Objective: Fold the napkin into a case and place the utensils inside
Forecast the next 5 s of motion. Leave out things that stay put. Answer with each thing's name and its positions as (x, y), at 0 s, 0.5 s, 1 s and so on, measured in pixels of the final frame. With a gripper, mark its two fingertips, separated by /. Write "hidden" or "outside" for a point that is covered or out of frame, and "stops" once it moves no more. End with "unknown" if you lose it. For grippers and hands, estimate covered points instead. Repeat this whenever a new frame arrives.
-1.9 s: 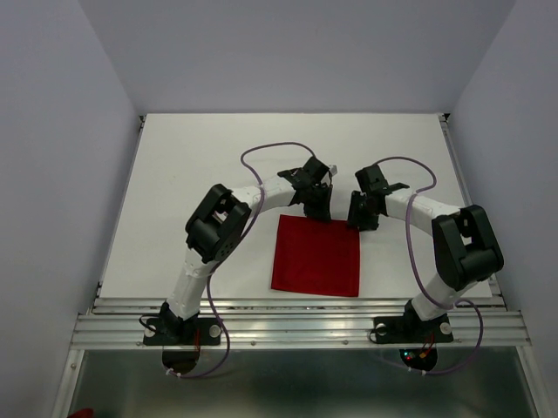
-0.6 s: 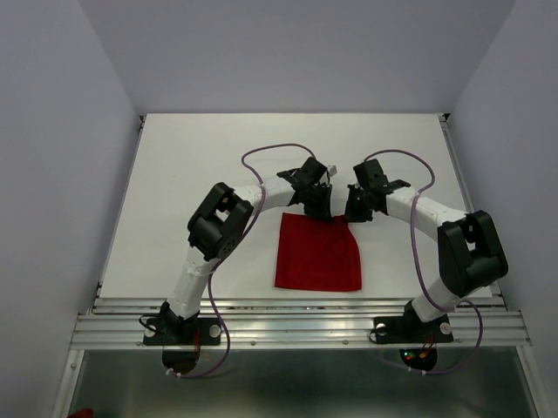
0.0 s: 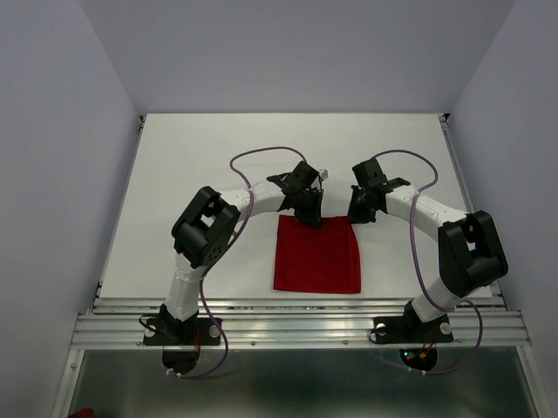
robot's left gripper: (322, 227)/(322, 227) (330, 238)/(330, 238) (331, 240)/(331, 240) (330, 218)/(330, 218) (330, 220)/(330, 220) (330, 220)/(330, 220) (330, 219)/(330, 219) (329, 219)/(329, 219) (326, 219)/(326, 219) (328, 222)/(328, 222) (332, 217)/(332, 217)
robot's right gripper: (351, 221)/(351, 221) (351, 221)/(351, 221) (351, 219)/(351, 219) (351, 219)/(351, 219) (350, 220)/(350, 220) (339, 219)/(339, 219) (325, 223)/(325, 223) (337, 217)/(337, 217) (347, 217)/(347, 217) stops

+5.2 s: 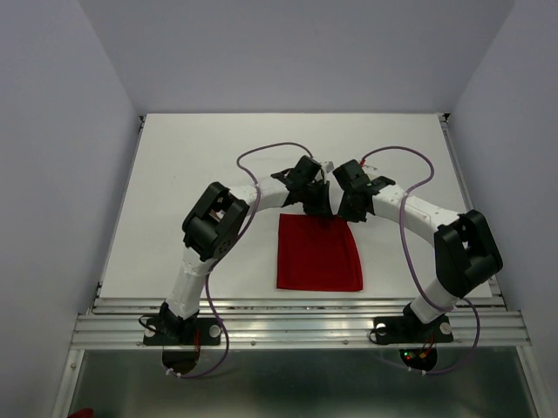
robot's left gripper: (333, 218)/(333, 218) (333, 219)/(333, 219) (333, 219)/(333, 219) (333, 218)/(333, 218) (324, 214)/(324, 214) (310, 226)/(310, 226) (312, 226)/(312, 226) (312, 226)/(312, 226) (312, 226)/(312, 226) (312, 226)/(312, 226) (306, 221)/(306, 221)
robot's right gripper: (347, 217)/(347, 217) (345, 218)/(345, 218) (338, 221)/(338, 221) (332, 221)/(332, 221) (333, 222)/(333, 222) (332, 220)/(332, 220) (328, 211)/(328, 211) (325, 216)/(325, 216) (322, 216)/(322, 216) (321, 214)/(321, 214) (327, 213)/(327, 213)

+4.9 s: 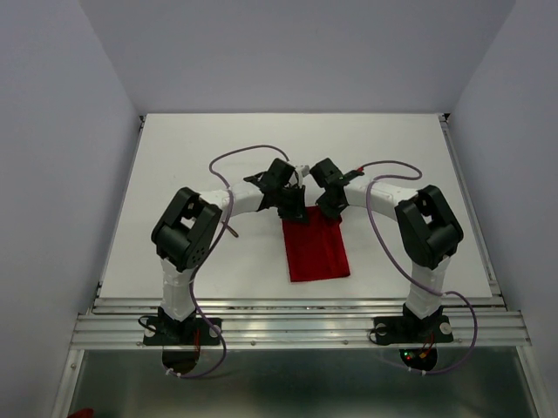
robot's left gripper: (308, 223)/(308, 223) (304, 226)/(316, 226) (315, 243)/(331, 242) (318, 254)/(336, 254) (324, 253)/(332, 253) (324, 252)/(338, 251) (325, 249)/(332, 249) (327, 251)/(327, 251) (327, 251)/(327, 251) (326, 250)/(326, 250) (322, 245)/(322, 245)
robot's right gripper: (326, 212)/(326, 212) (331, 214)/(331, 214) (334, 215)/(334, 215) (334, 216)/(334, 216) (336, 217)/(336, 217) (336, 217)/(336, 217) (336, 217)/(336, 217) (337, 218)/(337, 218) (332, 213)/(341, 220) (334, 214)/(345, 222) (342, 235)/(352, 242)

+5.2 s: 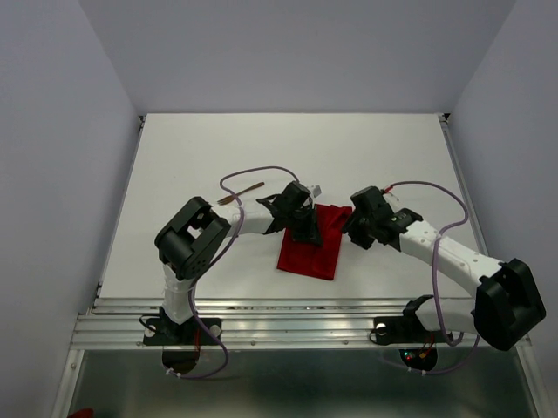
robot's left gripper: (322, 243)/(322, 243) (321, 237)/(321, 237) (319, 241)/(319, 241) (318, 242)/(318, 242) (318, 242)/(318, 242) (309, 236)/(323, 237) (303, 215)/(308, 215) (302, 219)/(302, 219) (303, 219)/(303, 219) (304, 219)/(304, 219) (308, 209)/(308, 209)
robot's right gripper: (342, 230)/(352, 238) (342, 232)/(352, 240) (354, 218)/(357, 221) (358, 218)/(358, 218) (346, 215)/(346, 215) (344, 210)/(344, 210) (341, 208)/(341, 208) (334, 203)/(334, 203) (326, 201)/(326, 201) stops

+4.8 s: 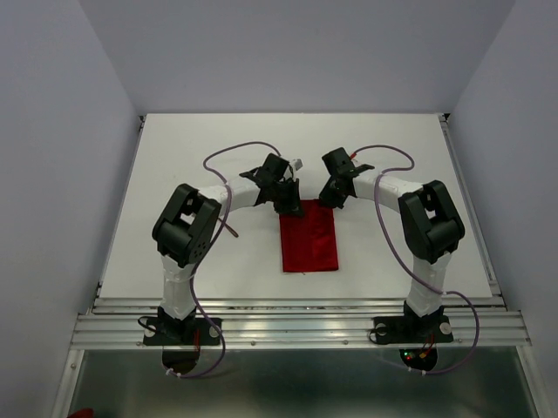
robot's left gripper: (304, 215)/(304, 215) (315, 208)/(315, 208) (319, 208)/(319, 208) (318, 203)/(318, 203) (318, 204)/(318, 204) (317, 204)/(317, 204) (319, 208)/(319, 208) (329, 221)/(329, 221) (329, 223)/(329, 223) (329, 223)/(329, 223) (324, 220)/(324, 220)
robot's right gripper: (324, 203)/(324, 203) (324, 203)/(324, 203) (324, 204)/(324, 204) (325, 204)/(325, 204) (327, 202)/(327, 202) (327, 201)/(327, 201) (331, 208)/(331, 208) (343, 224)/(343, 224) (343, 223)/(343, 224) (339, 221)/(340, 221) (338, 221)/(339, 221)

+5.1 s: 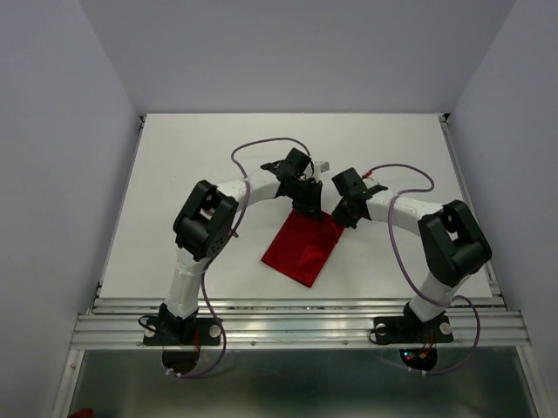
robot's left gripper: (322, 220)/(322, 220) (295, 206)/(304, 208) (288, 208)/(300, 210) (303, 214)/(303, 214) (308, 214)/(308, 214) (325, 218)/(325, 218) (334, 223)/(334, 223) (335, 229)/(335, 229) (318, 215)/(328, 214) (292, 214)/(312, 213) (294, 211)/(311, 211)

